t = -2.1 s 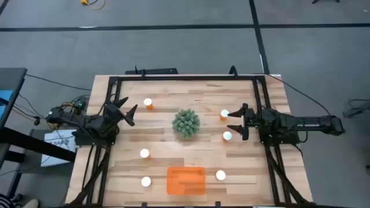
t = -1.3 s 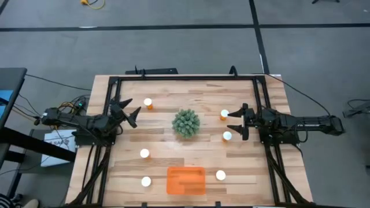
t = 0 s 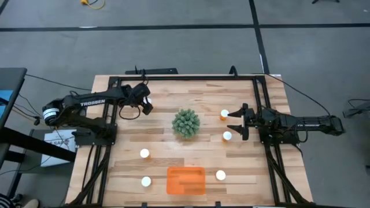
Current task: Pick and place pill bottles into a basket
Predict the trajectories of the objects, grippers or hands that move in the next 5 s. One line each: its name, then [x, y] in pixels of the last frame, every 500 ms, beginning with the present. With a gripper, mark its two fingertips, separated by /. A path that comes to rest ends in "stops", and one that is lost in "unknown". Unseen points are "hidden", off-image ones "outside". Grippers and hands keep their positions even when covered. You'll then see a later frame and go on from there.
orange pill bottle with white cap: [149, 104] [149, 104] [151, 104] [151, 104] [156, 110] [162, 120] [173, 145] [185, 165] [191, 170] [193, 172] [195, 171]
robot's left gripper: [138, 97]/[148, 106] [144, 101]/[152, 110] [144, 99]/[152, 107] [146, 101]/[151, 107] [149, 95]/[154, 99] [162, 113]/[164, 119] [175, 143]/[175, 150] [188, 163]/[187, 171] [193, 165]/[192, 173] [197, 167]/[196, 176] [197, 168]/[195, 176]

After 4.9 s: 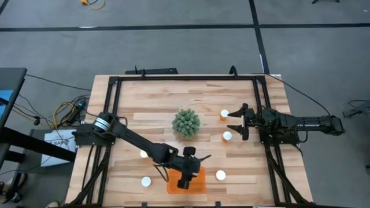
robot's left gripper: [197, 168]/[196, 175] [197, 165]/[196, 173] [197, 164]/[196, 172] [197, 160]/[194, 173] [199, 149]/[197, 163] [175, 136]/[175, 150] [175, 150]/[174, 164] [158, 140]/[158, 154] [143, 139]/[144, 152] [140, 146]/[141, 159] [142, 147]/[143, 159]

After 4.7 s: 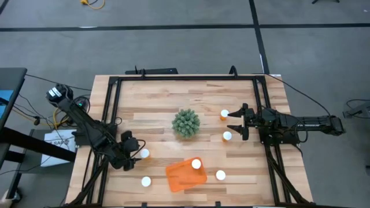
orange pill bottle with white cap: [145, 154] [145, 154] [145, 154] [152, 156] [169, 162] [186, 168] [196, 172] stops
robot's left gripper: [140, 146]/[141, 158] [144, 147]/[145, 159] [147, 147]/[147, 159] [150, 148]/[151, 155] [168, 151]/[167, 160] [189, 164]/[187, 173] [198, 168]/[196, 176] [200, 172]/[197, 181] [201, 167]/[199, 176] [202, 167]/[199, 176] [201, 162]/[198, 173]

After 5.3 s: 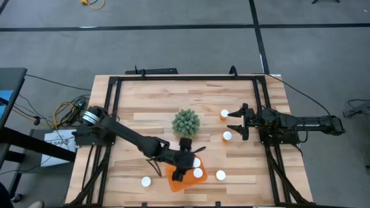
orange pill bottle with white cap: [146, 181] [146, 181] [146, 181] [146, 181] [146, 181] [146, 181] [146, 181] [146, 181] [150, 179] [159, 174] [169, 169]
robot's left gripper: [196, 156]/[193, 167] [167, 154]/[165, 164] [148, 163]/[148, 174] [146, 175]/[145, 186] [146, 176]/[146, 188] [147, 174]/[146, 188] [147, 173]/[147, 188] [147, 174]/[147, 188] [148, 175]/[148, 186] [153, 173]/[153, 181] [163, 160]/[164, 168]

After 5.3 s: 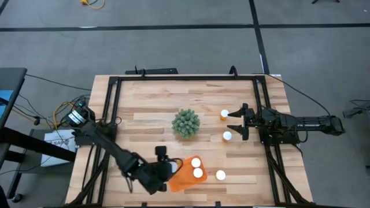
orange pill bottle with white cap: [175, 166] [184, 169] [185, 167] [184, 164] stops
robot's left gripper: [176, 161]/[176, 169] [187, 166]/[186, 173] [186, 161]/[186, 168] [185, 159]/[185, 168] [188, 159]/[187, 169] [188, 163]/[184, 174] [170, 148]/[166, 159] [147, 136]/[144, 147] [140, 134]/[137, 145] [138, 137]/[135, 148] [140, 134]/[138, 144]

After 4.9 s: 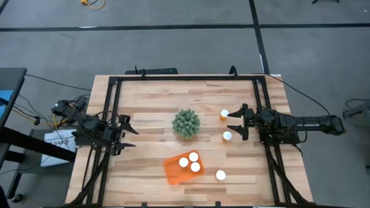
orange pill bottle with white cap: [224, 115] [224, 115] [224, 115] [224, 115] [224, 115] [224, 115] [224, 115] [223, 115] [221, 115] [218, 117] [214, 121]
robot's left gripper: [139, 135]/[136, 146] [144, 128]/[142, 139] [147, 123]/[147, 133] stops
robot's right gripper: [227, 126]/[227, 115] [227, 126]/[227, 115] [227, 126]/[227, 115] [227, 126]/[227, 115] [227, 118]/[229, 108] [228, 109]/[233, 98] [222, 115]/[228, 106] [222, 119]/[228, 109] [220, 118]/[225, 109] [218, 117]/[222, 110] [206, 128]/[207, 120]

